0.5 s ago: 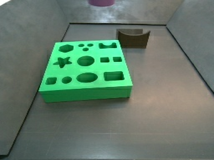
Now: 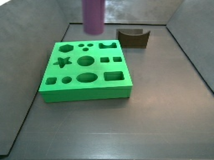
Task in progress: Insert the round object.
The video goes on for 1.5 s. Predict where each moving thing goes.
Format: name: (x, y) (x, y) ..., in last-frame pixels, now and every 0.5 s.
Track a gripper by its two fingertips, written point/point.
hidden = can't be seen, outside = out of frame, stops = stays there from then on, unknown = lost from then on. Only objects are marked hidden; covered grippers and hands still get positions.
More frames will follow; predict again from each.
purple cylinder: (93, 8) (85, 29) (83, 45) (84, 45)
robot gripper: outside (72, 23)/(96, 23) (72, 39)/(93, 40) (72, 40)/(94, 41)

